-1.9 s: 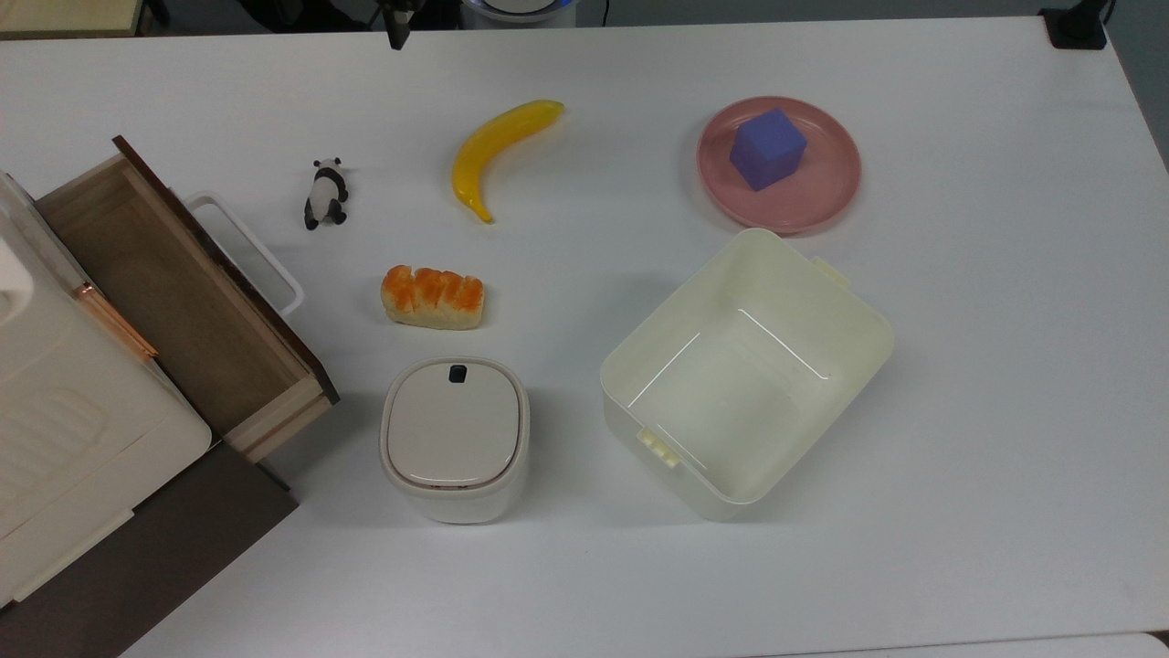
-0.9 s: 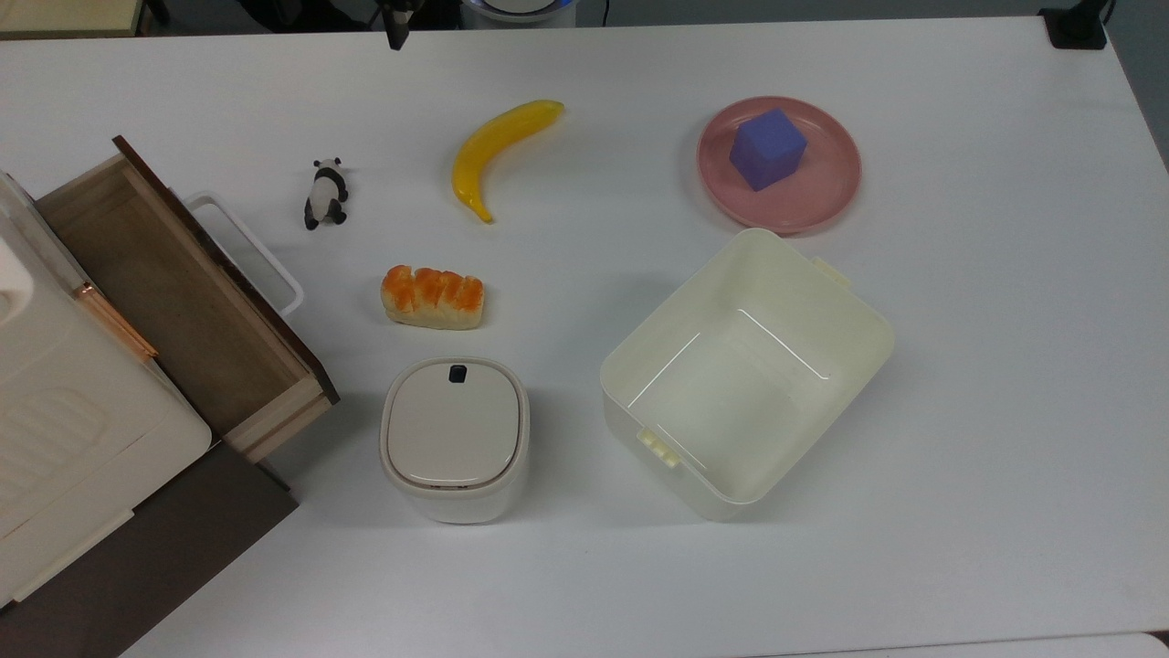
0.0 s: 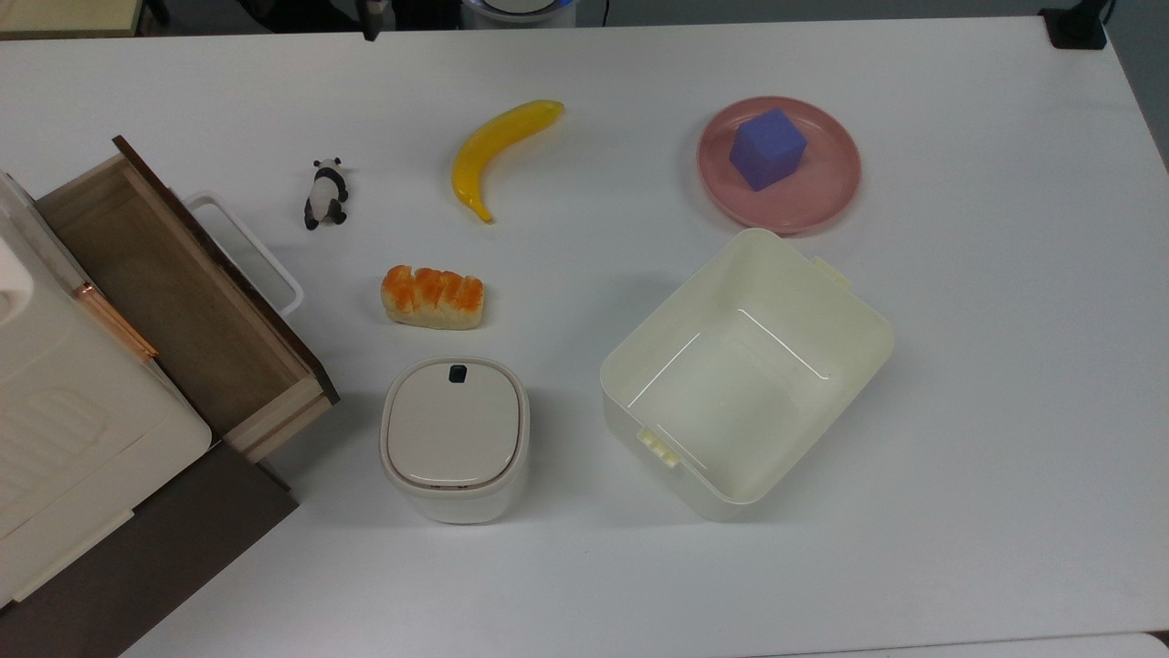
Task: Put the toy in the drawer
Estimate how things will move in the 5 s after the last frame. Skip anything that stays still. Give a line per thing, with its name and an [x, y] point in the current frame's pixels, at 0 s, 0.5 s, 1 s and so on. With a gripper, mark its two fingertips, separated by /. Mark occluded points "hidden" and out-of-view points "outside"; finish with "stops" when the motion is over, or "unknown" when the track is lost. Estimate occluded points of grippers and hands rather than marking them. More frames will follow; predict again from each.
gripper: [267, 9]/[366, 32] [263, 9]/[363, 32] outside/[362, 21] [255, 29]/[351, 54] [247, 105]/[336, 125] [249, 127]/[332, 141] [266, 152]/[345, 162] [270, 161]/[346, 170] [273, 168]/[337, 174] [293, 173]/[320, 175] [293, 176]/[321, 179]

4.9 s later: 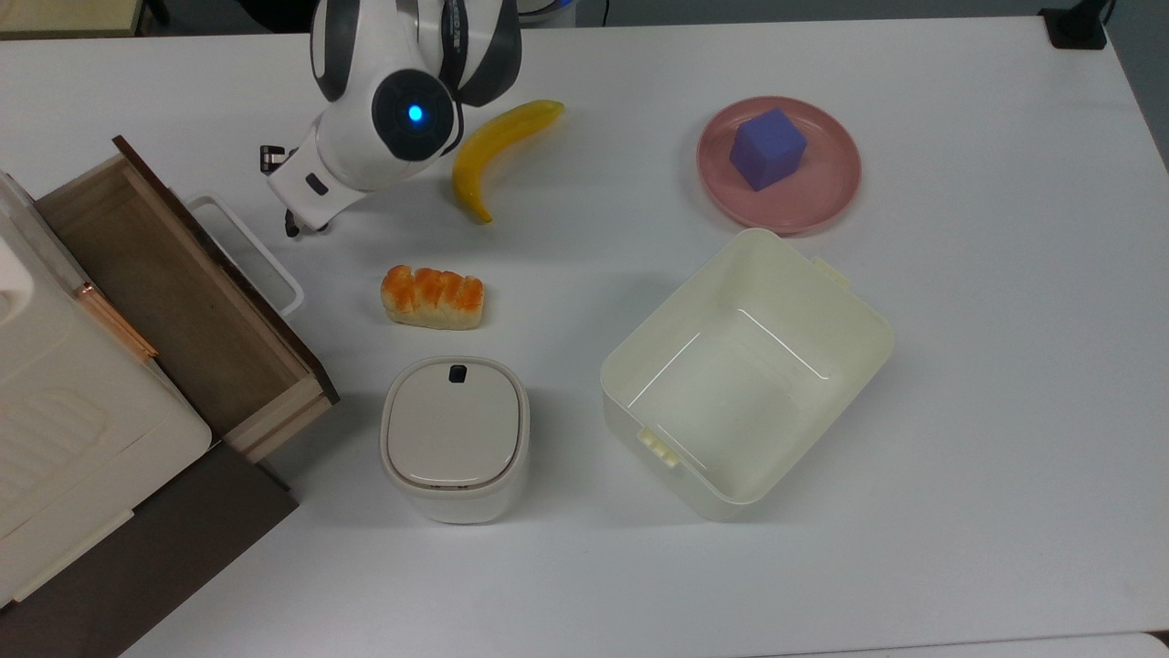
panda toy: [318, 199] [316, 197] [273, 178] [193, 159] [113, 182] [99, 225] [71, 225] [107, 271] [128, 294] stops
gripper: [292, 175]/[320, 177] [302, 172]/[334, 178] [270, 156]/[305, 165] [205, 140]/[240, 152] [143, 172]/[174, 188] [139, 214]/[167, 233] [113, 214]/[139, 233] [58, 202]/[123, 253] [50, 197]/[119, 252] [65, 147]/[140, 203] [173, 68]/[262, 116]

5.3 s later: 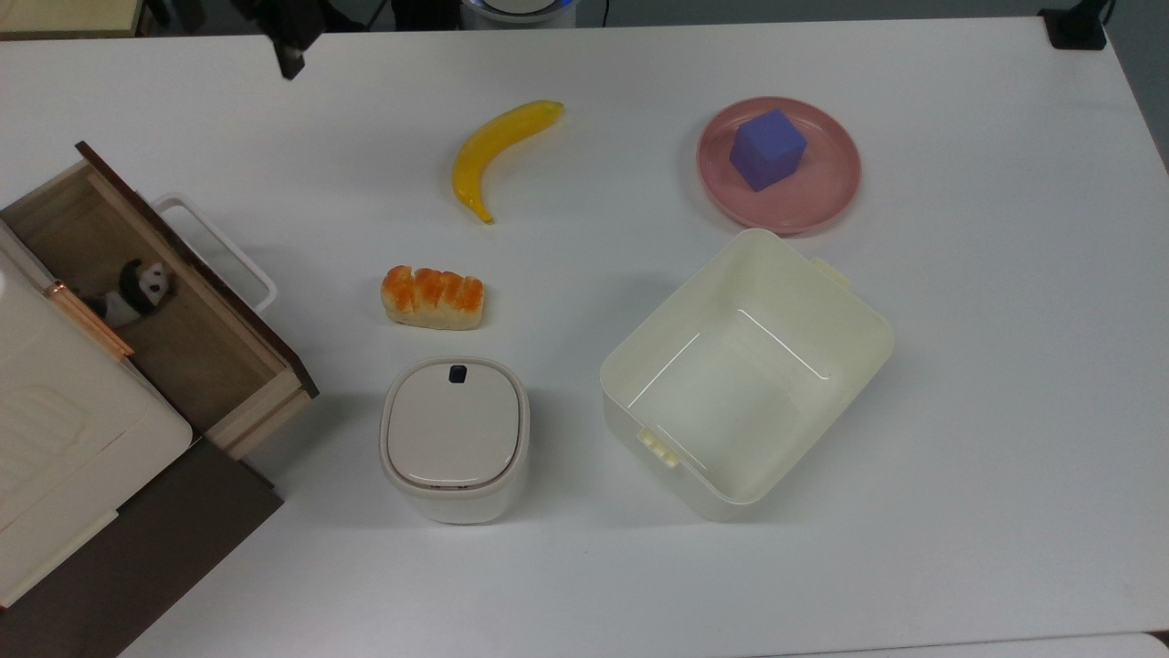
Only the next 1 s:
gripper: [197, 28]/[288, 71] [242, 13]/[333, 48] [274, 5]/[368, 37]

